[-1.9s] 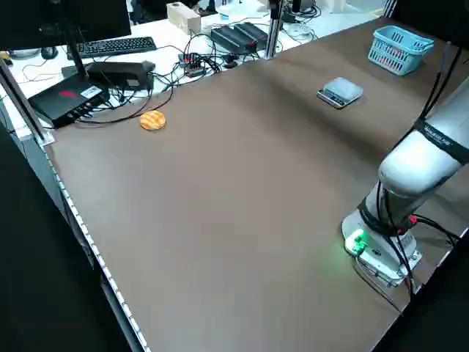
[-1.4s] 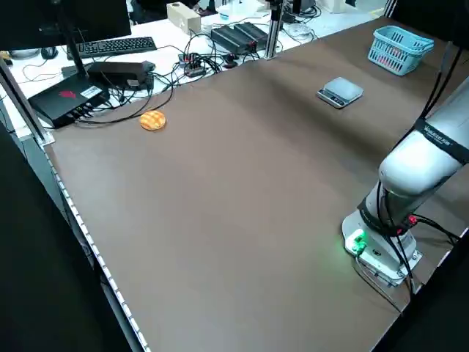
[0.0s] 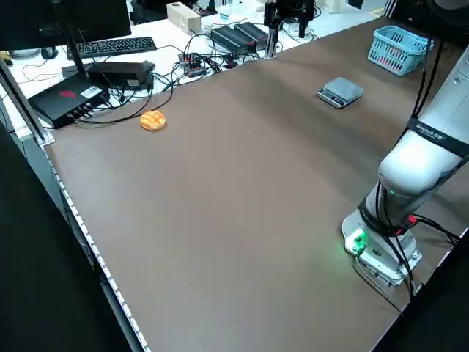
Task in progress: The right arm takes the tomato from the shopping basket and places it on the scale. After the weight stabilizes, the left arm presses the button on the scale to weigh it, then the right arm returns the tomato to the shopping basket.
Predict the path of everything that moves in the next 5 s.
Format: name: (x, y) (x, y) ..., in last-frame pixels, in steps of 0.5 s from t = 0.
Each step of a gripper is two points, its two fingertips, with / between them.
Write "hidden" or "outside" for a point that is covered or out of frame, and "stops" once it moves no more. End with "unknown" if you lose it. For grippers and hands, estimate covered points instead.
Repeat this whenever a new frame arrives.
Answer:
red-orange tomato: (394, 53) (394, 53) (394, 53) (394, 53) (394, 53) (396, 47) (399, 36) (394, 33) (384, 36) (368, 52) (355, 69)
left gripper: (272, 34)/(302, 37) (278, 35)/(307, 38) (283, 36)/(311, 39) (291, 36)/(316, 41) (302, 37)/(322, 44) (308, 42)/(325, 49) (310, 51)/(323, 56) (311, 55)/(320, 58) (311, 55)/(315, 57) (312, 58)/(314, 59) (314, 66)/(316, 66)
right gripper: outside outside outside (393, 43)/(404, 50) (391, 46)/(401, 53) (392, 43)/(401, 49) (396, 32)/(402, 38) (391, 29)/(397, 35) (381, 31)/(388, 37) (366, 48)/(372, 53) (353, 64)/(359, 69)

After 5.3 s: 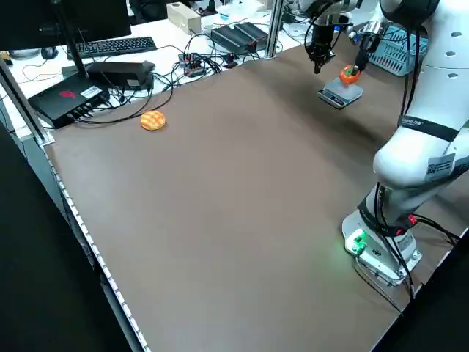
left gripper: (316, 73)/(318, 73) (315, 74)/(317, 74) (315, 75)/(317, 75) (318, 79)/(320, 79) (322, 82)/(324, 82) (328, 84)/(330, 84) (334, 86)/(336, 86) (336, 88)/(339, 88) (335, 90)/(337, 90) (333, 93)/(336, 93) (333, 95)/(335, 95)

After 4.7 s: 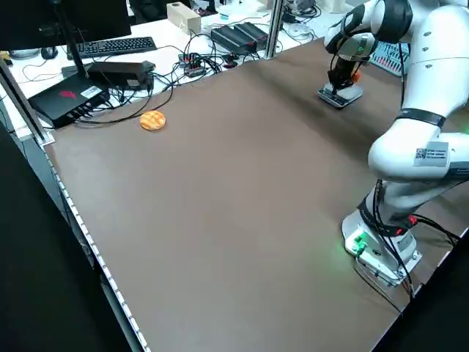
left gripper: (333, 94)/(335, 94) (332, 96)/(335, 96) (332, 98)/(334, 98) (333, 98)/(335, 98) (333, 98)/(335, 98) (331, 91)/(334, 91) (327, 80)/(331, 81) (322, 68)/(328, 71) (307, 57)/(318, 60) (285, 45)/(304, 48) (264, 33)/(291, 37)
right gripper: (347, 65)/(355, 72) (347, 65)/(355, 72) (347, 65)/(355, 72) (347, 65)/(355, 72) (347, 65)/(355, 72) (347, 61)/(354, 67) (345, 54)/(353, 60) (344, 47)/(352, 52) (347, 47)/(354, 53) (351, 51)/(357, 58) (356, 55)/(360, 63)

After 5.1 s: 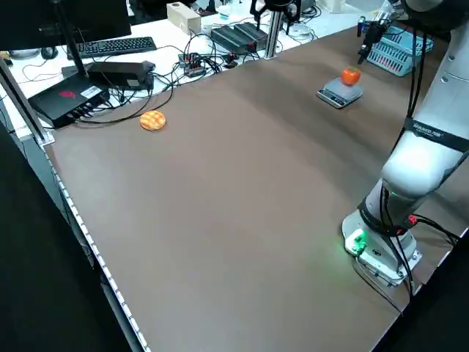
red-orange tomato: (350, 76) (350, 76) (350, 76) (350, 76) (349, 76) (359, 65) (376, 46) (394, 28) (398, 27) (396, 36) (395, 44)
left gripper: (258, 29)/(287, 34) (260, 27)/(289, 27) (263, 23)/(291, 21) (267, 19)/(293, 16) (270, 14)/(295, 11) (271, 14)/(295, 11) (271, 17)/(293, 13) (270, 20)/(292, 15) (269, 21)/(291, 17) stops
right gripper: (357, 56)/(361, 64) (353, 63)/(359, 70) (351, 68)/(358, 74) (350, 69)/(357, 74) (349, 70)/(356, 75) (358, 59)/(365, 64) (374, 41)/(381, 45) (390, 23)/(396, 27) (395, 22)/(400, 26) (393, 30)/(399, 35) (392, 38)/(397, 44)

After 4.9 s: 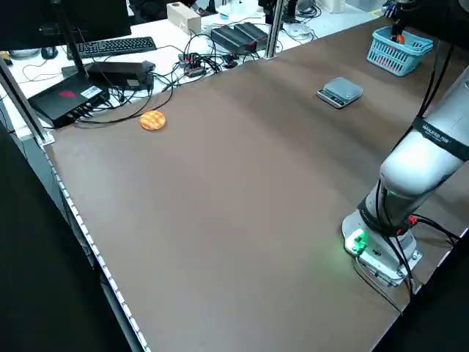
red-orange tomato: (395, 42) (394, 51) stops

